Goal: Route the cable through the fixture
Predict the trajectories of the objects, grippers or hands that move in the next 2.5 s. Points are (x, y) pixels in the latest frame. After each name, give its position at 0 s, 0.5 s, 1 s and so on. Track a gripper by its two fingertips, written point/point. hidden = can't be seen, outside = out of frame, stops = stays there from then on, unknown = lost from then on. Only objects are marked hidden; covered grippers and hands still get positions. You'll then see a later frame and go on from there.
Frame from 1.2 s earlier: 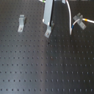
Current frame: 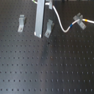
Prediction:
white cable with colored bands: (61, 24) (59, 26) (58, 27) (58, 28) (59, 29) (60, 31)
robot gripper: (51, 9)/(51, 7) (47, 12)/(48, 10) (44, 15)/(45, 13) (44, 17)/(45, 15) (44, 21)/(45, 19) (45, 24)/(46, 22)

